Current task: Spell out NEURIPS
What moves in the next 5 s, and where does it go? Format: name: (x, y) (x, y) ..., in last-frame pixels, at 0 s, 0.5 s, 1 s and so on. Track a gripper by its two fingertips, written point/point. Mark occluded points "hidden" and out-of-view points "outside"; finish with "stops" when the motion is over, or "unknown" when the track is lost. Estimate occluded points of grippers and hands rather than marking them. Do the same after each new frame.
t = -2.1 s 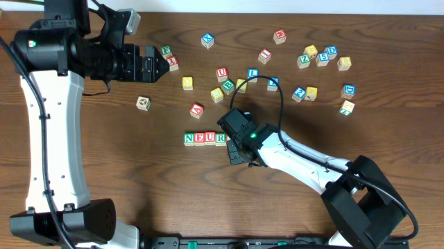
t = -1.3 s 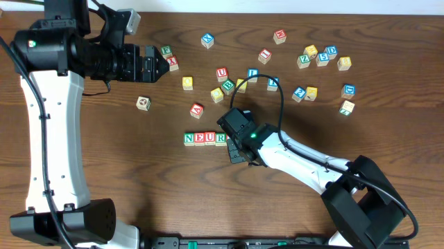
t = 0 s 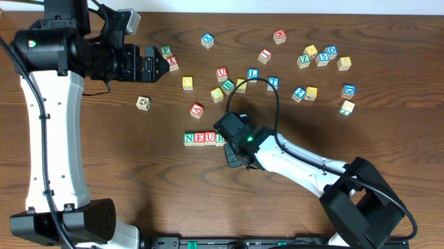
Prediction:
right gripper: (233, 152)/(232, 149) (230, 146)/(230, 142) (235, 135)/(235, 132) (241, 130)/(241, 127) (249, 133)/(249, 129) (258, 138)/(258, 134) stops

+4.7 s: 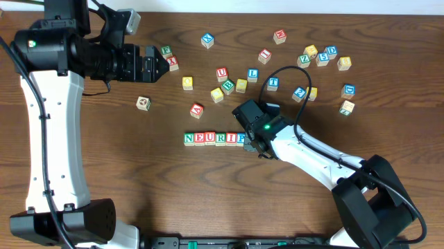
right gripper: (260, 141)/(260, 138) (259, 140)/(259, 136) (259, 140)/(259, 136) (258, 140)/(258, 137) (258, 140)/(258, 137) (258, 140)/(258, 137) (264, 136)/(264, 133) (268, 132)/(268, 129) (271, 132)/(271, 128) (270, 128)/(270, 124) (245, 109)/(244, 106)

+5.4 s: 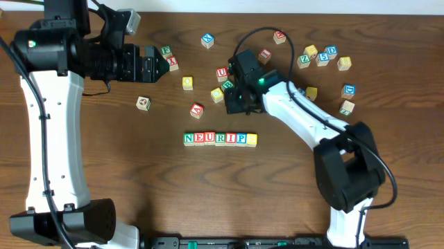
right gripper: (233, 104)/(232, 101) (226, 110)/(225, 106) (219, 115)/(218, 111) (212, 120)/(211, 116) (211, 123)/(210, 119) (209, 126)/(209, 123) (209, 129)/(208, 125) (208, 130)/(208, 127) stops

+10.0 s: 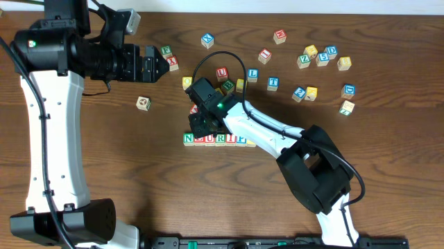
right gripper: (201, 133)/(201, 130) (201, 133)/(201, 130) (201, 134)/(201, 130) (201, 134)/(201, 131) (200, 136)/(199, 132) (200, 135)/(199, 131) (199, 131)/(198, 128) (199, 127)/(199, 124) (200, 134)/(199, 130) (200, 142)/(198, 139) (199, 147)/(197, 143)

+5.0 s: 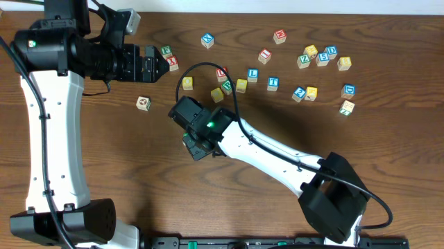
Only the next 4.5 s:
left gripper: (169, 64)/(169, 68) (167, 62)/(167, 66) (135, 66)/(135, 71) stops
right gripper: (199, 147)/(197, 143) (196, 156)/(194, 152) (198, 158)/(196, 154) (193, 160)/(191, 156) (192, 160)/(190, 157) (194, 158)/(192, 155) (196, 157)/(194, 154) (198, 155)/(196, 151) stops

